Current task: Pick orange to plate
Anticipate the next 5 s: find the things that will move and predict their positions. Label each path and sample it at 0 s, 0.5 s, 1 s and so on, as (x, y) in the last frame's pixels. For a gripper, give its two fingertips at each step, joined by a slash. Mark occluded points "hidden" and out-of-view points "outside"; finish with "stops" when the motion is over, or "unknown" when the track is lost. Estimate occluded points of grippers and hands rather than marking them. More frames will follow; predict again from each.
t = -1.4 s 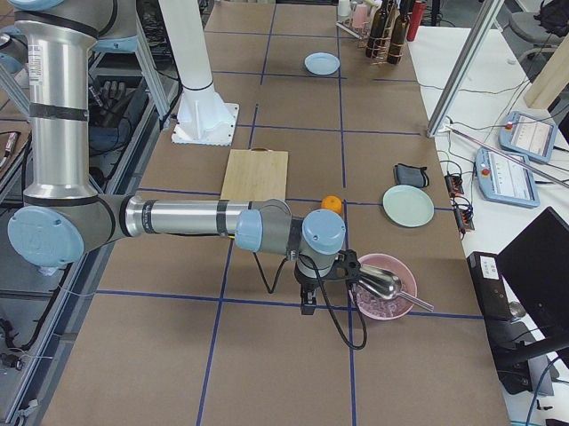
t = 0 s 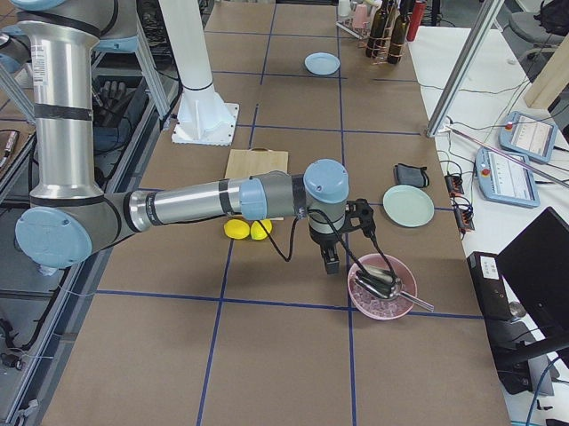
light blue plate: (322, 63) (322, 63) (322, 63) (322, 63) (322, 63) (322, 63) (325, 61) (329, 58) (333, 55) (332, 72) (331, 94)
robot's left gripper: outside/(338, 1) (344, 4)/(339, 10) (339, 22)/(335, 28) (331, 45)/(328, 51) (325, 53)/(323, 60) (324, 55)/(322, 62) (323, 59)/(323, 61) (321, 56)/(321, 56) (335, 47)/(335, 47) (341, 60)/(341, 60) (332, 89)/(332, 89)
robot's right gripper: (324, 237)/(333, 267) (323, 242)/(329, 273) (313, 245)/(317, 276) (315, 241)/(319, 271) (316, 238)/(321, 269) (317, 233)/(321, 264) (318, 230)/(322, 261) (320, 227)/(324, 258) (332, 206)/(333, 232) (332, 190)/(332, 213) (331, 190)/(332, 210)

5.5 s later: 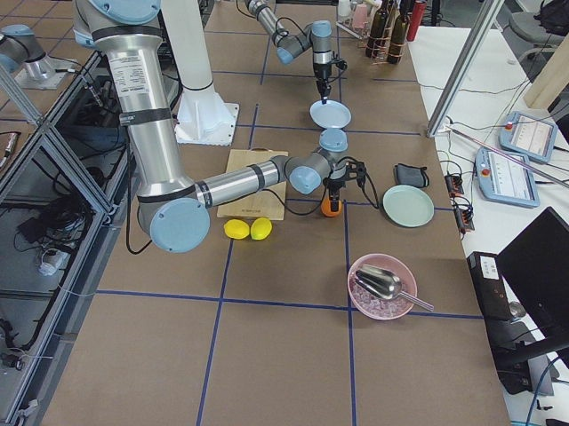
orange fruit: (332, 206) (332, 206) (332, 206) (332, 206) (332, 205) (332, 199) (334, 188) (341, 164) (336, 144) (330, 123) (329, 122)
light blue plate: (330, 114) (328, 119) (326, 124) stops
robot's left gripper: (325, 106)/(325, 106) (323, 111)/(323, 111) (317, 112)/(320, 116) (316, 109)/(321, 114) (319, 107)/(324, 112) (320, 106)/(325, 111) (327, 97)/(332, 102) (342, 64)/(342, 70) (355, 37)/(354, 43) (356, 30)/(357, 36) (357, 28)/(358, 34)
robot's right gripper: (334, 191)/(335, 211) (335, 191)/(335, 211) (337, 195)/(337, 215) (338, 197)/(338, 216) (334, 197)/(334, 217) (331, 196)/(331, 215) (333, 181)/(334, 197) (343, 147)/(343, 163) (344, 120)/(343, 134) (332, 117)/(332, 128) (327, 121)/(327, 132)

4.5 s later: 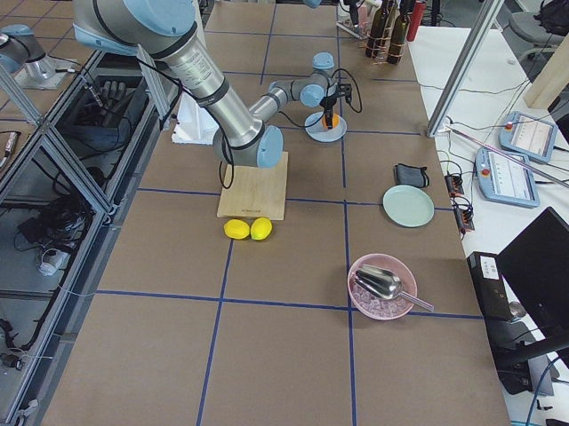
robot's left gripper: (356, 29)/(357, 36) (357, 28)/(358, 34) (359, 23)/(360, 29) (363, 13)/(363, 20) outside/(354, 3) outside outside outside stops
robot's right gripper: (331, 117)/(331, 129) (327, 121)/(327, 132) (332, 110)/(331, 123) (350, 125)/(353, 140) (365, 173)/(374, 192) (354, 236)/(365, 263) (341, 257)/(349, 288) (340, 260)/(343, 293) (328, 270)/(329, 303) stops

